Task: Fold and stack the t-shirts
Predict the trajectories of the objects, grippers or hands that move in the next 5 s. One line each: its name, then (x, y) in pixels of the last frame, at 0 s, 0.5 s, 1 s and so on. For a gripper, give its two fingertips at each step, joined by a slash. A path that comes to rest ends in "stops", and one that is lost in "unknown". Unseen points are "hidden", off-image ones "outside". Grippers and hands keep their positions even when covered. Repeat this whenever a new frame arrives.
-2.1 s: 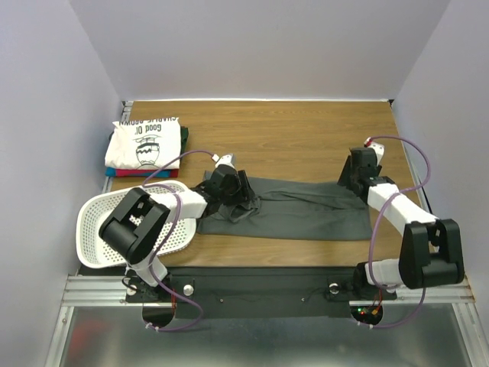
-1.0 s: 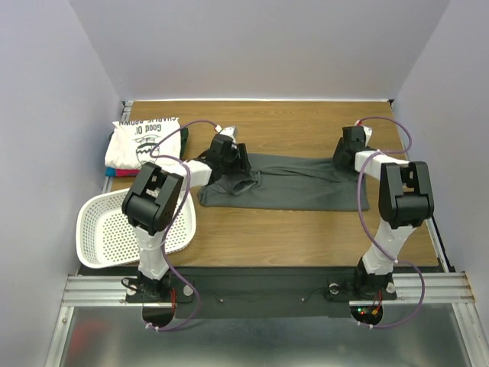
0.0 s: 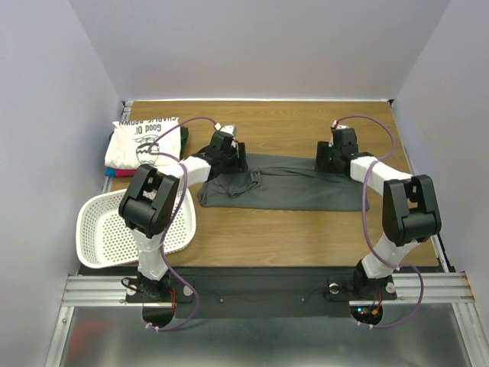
dark gray t-shirt: (283, 182) (283, 182) (283, 182) (283, 182) (284, 181) (284, 180) (284, 180) (281, 177) (277, 172) (268, 174) (260, 177)
robot's left gripper: (231, 167)/(248, 166) (228, 157)/(245, 155) (228, 157)/(245, 155) (227, 157)/(244, 154) (226, 156)/(243, 154) (226, 156)/(243, 153) (230, 157)/(247, 154) (232, 172)/(249, 169) (230, 153)/(247, 151) (229, 141)/(247, 139) (233, 134)/(250, 133)
robot's right gripper: (316, 166)/(332, 168) (333, 165)/(349, 169) (353, 170)/(369, 177) (353, 178)/(361, 181) (363, 174)/(363, 174) (358, 177)/(373, 183) (347, 167)/(362, 172) (333, 175)/(347, 179) (324, 177)/(338, 181) (305, 193)/(319, 196) (277, 213)/(292, 214)

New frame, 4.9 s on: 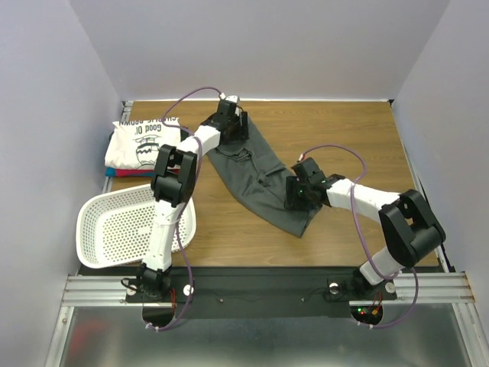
robot's left gripper: (232, 136)/(249, 135) (239, 131)/(256, 131) (234, 115)/(253, 113) (227, 145)/(245, 142) (243, 138)/(261, 137) (259, 135)/(276, 135) (257, 118)/(276, 119) (224, 184)/(243, 183) (212, 205)/(233, 205) (216, 227)/(235, 227) (219, 238)/(234, 237)
robot's right gripper: (283, 207)/(298, 209) (268, 217)/(284, 217) (276, 210)/(293, 207) (282, 221)/(298, 218) (274, 228)/(289, 227) (263, 238)/(278, 234) (263, 230)/(282, 227) (280, 240)/(299, 240) (280, 243)/(299, 243) stops

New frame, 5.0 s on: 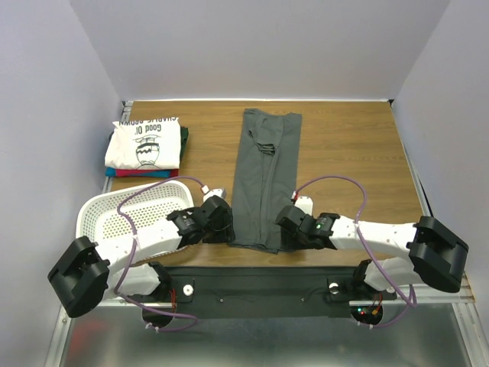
dark gray t-shirt: (264, 180) (264, 180) (264, 181) (265, 184) (266, 176) (267, 169) (268, 160) (268, 153) stops
robot's left gripper: (219, 238)/(235, 237) (227, 241)/(233, 241) (232, 245)/(232, 245) (240, 244)/(240, 244) (246, 221)/(246, 221) (244, 194)/(244, 194) (244, 163)/(244, 163) (246, 145)/(246, 145) (243, 142)/(243, 142) (232, 136)/(249, 135) (259, 167)/(276, 169)
robot's right gripper: (282, 244)/(297, 244) (282, 245)/(295, 244) (288, 245)/(290, 245) (281, 248)/(281, 248) (279, 231)/(279, 231) (283, 209)/(283, 209) (289, 181)/(289, 181) (291, 163)/(291, 163) (291, 158)/(291, 158) (284, 148)/(302, 148) (289, 154)/(307, 154)

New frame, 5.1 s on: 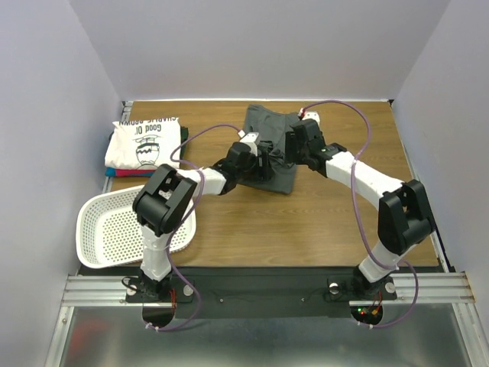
dark gray t-shirt: (267, 150) (271, 161) (273, 171) (271, 175) stops
robot's left gripper: (258, 171)/(275, 172) (266, 187)/(283, 190) (272, 201)/(289, 204) (269, 205)/(286, 209) (269, 206)/(286, 209) (269, 206)/(286, 209) (260, 191)/(282, 194) (223, 205)/(244, 202) (227, 208)/(247, 205) (227, 211)/(246, 208) (231, 213)/(244, 211)
robot's right gripper: (289, 155)/(308, 155) (280, 157)/(298, 157) (270, 179)/(286, 178) (267, 194)/(282, 193) (266, 182)/(282, 181) (276, 159)/(293, 160) (287, 161)/(305, 162) (292, 200)/(309, 201) (291, 211)/(307, 213) (293, 212)/(299, 213) (293, 212)/(298, 213)

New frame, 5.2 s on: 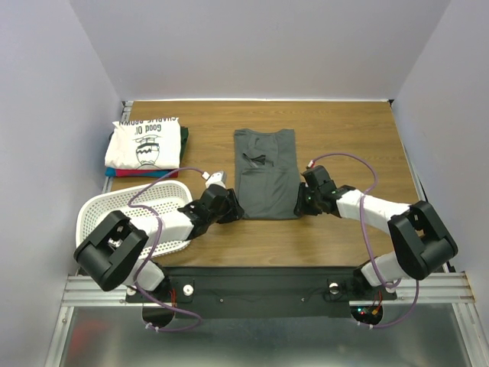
dark gray t-shirt: (268, 175) (267, 178) (267, 187) (270, 197) (272, 204) (273, 200) (275, 195) (274, 191) (274, 187) stops
robot's left gripper: (233, 213)/(244, 212) (242, 215)/(242, 215) (245, 224)/(245, 224) (244, 225)/(244, 225) (241, 203)/(241, 203) (243, 183)/(243, 183) (245, 175)/(245, 175) (236, 166)/(250, 164) (227, 158)/(247, 156) (229, 184)/(247, 180) (230, 196)/(248, 191)
robot's right gripper: (292, 212)/(297, 212) (293, 214)/(293, 214) (295, 221)/(295, 221) (299, 224)/(299, 224) (303, 200)/(303, 200) (303, 182)/(303, 182) (303, 175)/(303, 175) (291, 161)/(309, 161) (292, 148)/(312, 149) (294, 179)/(300, 179) (295, 191)/(298, 191)

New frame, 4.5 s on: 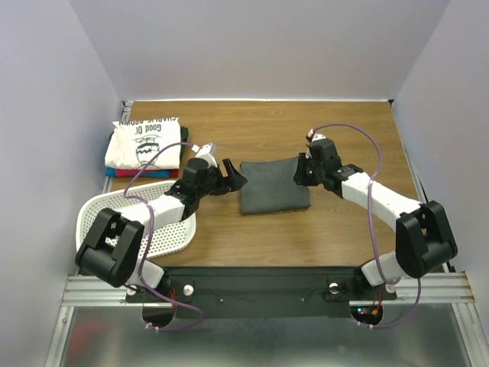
dark gray t-shirt: (274, 187) (274, 187) (276, 186) (277, 186) (280, 185) (278, 180) (250, 168) (216, 140) (179, 127) (163, 133) (157, 138)
robot's left gripper: (229, 183)/(247, 180) (230, 195)/(247, 191) (240, 194)/(256, 189) (258, 192)/(274, 188) (267, 191)/(274, 190) (264, 182)/(265, 182) (235, 163)/(236, 163) (211, 128)/(212, 128) (170, 122)/(170, 122) (145, 124)/(145, 124) (136, 140)/(137, 140)
robot's right gripper: (295, 178)/(300, 178) (295, 190)/(298, 191) (295, 191)/(298, 191) (295, 191)/(297, 191) (294, 193)/(297, 193) (292, 191)/(301, 191) (289, 182)/(310, 181) (287, 183)/(306, 182) stops

